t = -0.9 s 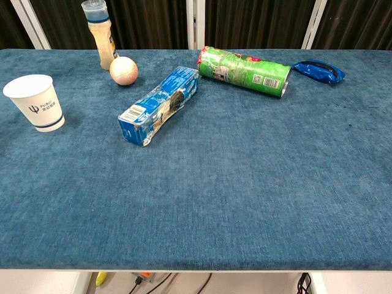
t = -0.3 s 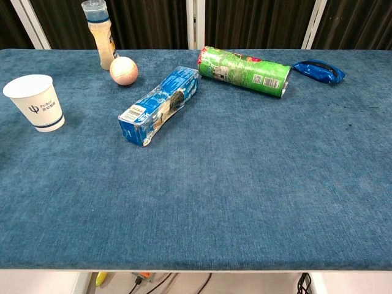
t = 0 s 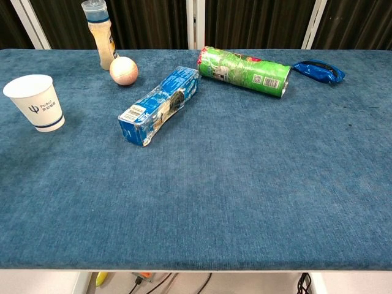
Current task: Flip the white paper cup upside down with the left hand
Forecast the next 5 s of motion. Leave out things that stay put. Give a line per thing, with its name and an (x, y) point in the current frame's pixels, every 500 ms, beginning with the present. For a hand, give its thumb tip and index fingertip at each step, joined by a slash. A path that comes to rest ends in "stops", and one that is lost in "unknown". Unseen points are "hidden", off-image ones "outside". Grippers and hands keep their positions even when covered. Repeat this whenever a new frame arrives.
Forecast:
white paper cup: (36, 102) (36, 102) (36, 102) (36, 102) (39, 95) (65, 91) (60, 104) (62, 102) (64, 100) (64, 99) (76, 88)
left robot hand: outside (29, 107)/(77, 41) (24, 117)/(65, 67) (23, 118)/(56, 87) (31, 105)/(55, 81) (58, 101)/(72, 74) (55, 117)/(67, 91) (55, 115)/(73, 82) (62, 112)/(86, 73) (64, 113)/(88, 88) (80, 100)/(96, 73)

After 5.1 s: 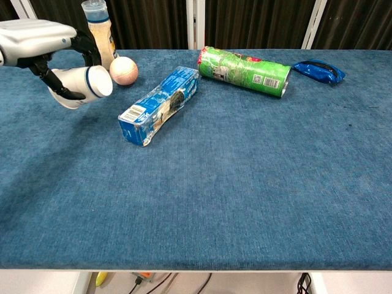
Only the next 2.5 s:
white paper cup: (78, 86) (62, 70) (45, 89) (46, 95) (40, 99) (40, 99)
left robot hand: (85, 97)/(98, 69) (66, 77)/(65, 44) (49, 96)/(46, 62) (45, 98)/(47, 63) (34, 82)/(34, 41) outside

